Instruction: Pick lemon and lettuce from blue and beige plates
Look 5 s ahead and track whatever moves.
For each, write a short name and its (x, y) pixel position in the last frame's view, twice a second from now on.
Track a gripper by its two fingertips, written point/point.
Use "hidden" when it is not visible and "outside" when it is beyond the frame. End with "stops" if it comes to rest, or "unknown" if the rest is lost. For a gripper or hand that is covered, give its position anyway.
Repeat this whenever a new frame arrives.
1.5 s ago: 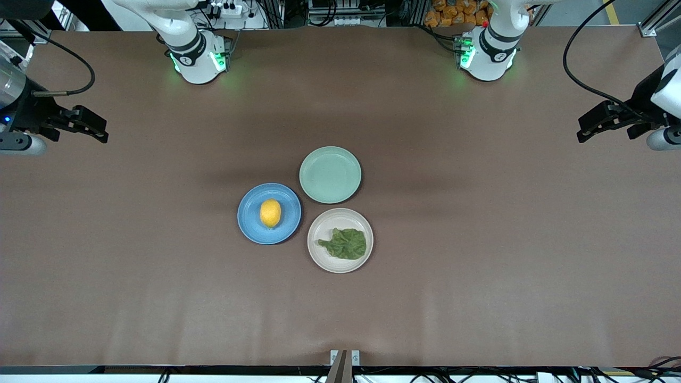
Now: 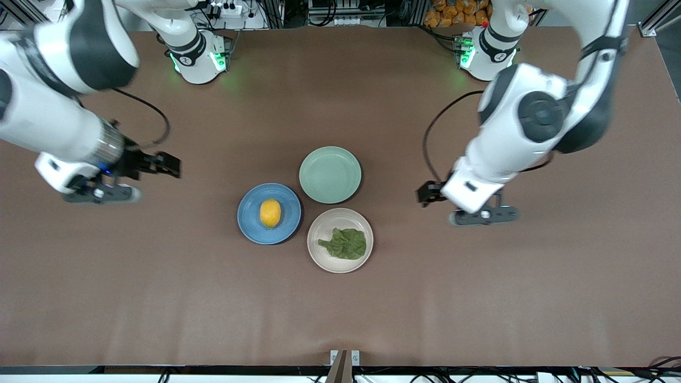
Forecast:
yellow lemon: (270, 213) (270, 213) (270, 213) (270, 213) (260, 213) (196, 211) (155, 211) (151, 209) (157, 209) stops
green lettuce leaf: (344, 244) (344, 244) (344, 244) (344, 244) (344, 244) (344, 244) (344, 244) (344, 244) (340, 240) (368, 242) (438, 244)
robot's left gripper: (422, 205)/(457, 202) (358, 221)/(388, 214) (335, 239)/(359, 228) (336, 248)/(348, 226) (335, 249)/(340, 224) (336, 253)/(338, 228) (335, 250)/(336, 229) (335, 247)/(335, 232) (332, 239)/(332, 238) (354, 236)/(355, 235) (435, 245)/(435, 245)
robot's right gripper: (143, 177)/(180, 175) (217, 199)/(249, 200) (255, 206)/(282, 207) (261, 206)/(286, 208) (257, 205)/(275, 207) (186, 203)/(206, 202) (141, 206)/(158, 203) (145, 203)/(162, 200) (149, 202)/(166, 198) (140, 204)/(166, 197) (109, 207)/(139, 197)

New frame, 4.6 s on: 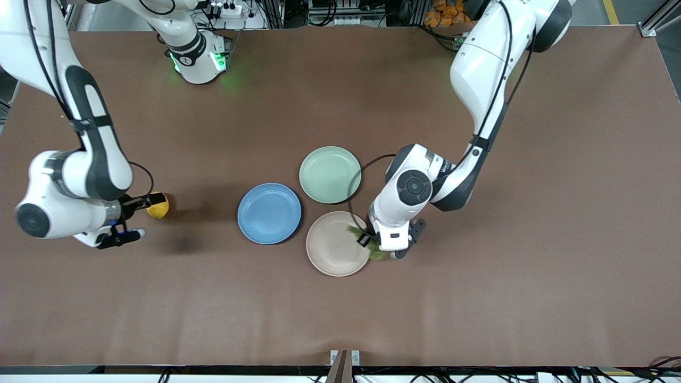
green lettuce leaf: (372, 243) (447, 245) (485, 253) (494, 259) stops
robot's left gripper: (364, 236)/(364, 236) (445, 247)/(446, 246) (478, 247)/(480, 247) (483, 248)/(504, 239) (508, 214)/(545, 202) (536, 171)/(579, 159) (560, 149)/(607, 143) (577, 128)/(627, 129) (579, 125)/(627, 127) (573, 125)/(621, 127) (567, 125)/(613, 126)
robot's right gripper: (137, 205)/(163, 198) (102, 205)/(134, 195) (60, 159)/(98, 157) (68, 139)/(108, 143) (69, 148)/(110, 148) (68, 159)/(110, 157) stops

